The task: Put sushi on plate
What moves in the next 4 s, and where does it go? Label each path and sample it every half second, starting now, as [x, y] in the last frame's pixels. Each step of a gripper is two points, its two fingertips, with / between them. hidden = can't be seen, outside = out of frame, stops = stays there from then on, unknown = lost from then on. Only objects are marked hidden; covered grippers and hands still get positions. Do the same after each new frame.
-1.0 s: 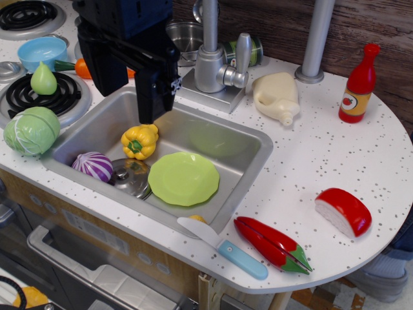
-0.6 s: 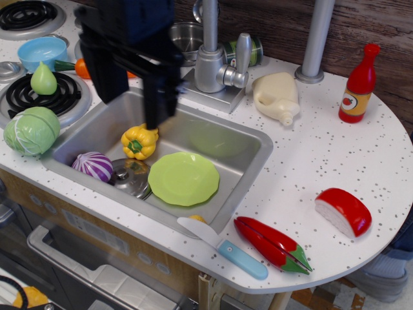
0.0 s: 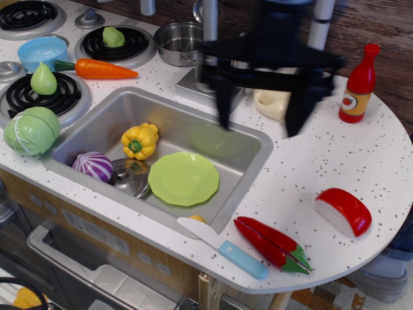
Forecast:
red and white sushi piece: [343, 212] [343, 212] [343, 212] [344, 212] [340, 215] [329, 215] [318, 211] [228, 155] [177, 159]
black robot gripper: [225, 129]/[292, 136] [298, 159]/[347, 154] [326, 184]/[365, 168] [325, 203]/[362, 185] [315, 213]/[352, 196] [301, 216]/[340, 199] [291, 215]/[330, 199] [209, 158]/[243, 153] [160, 157]/[192, 154]

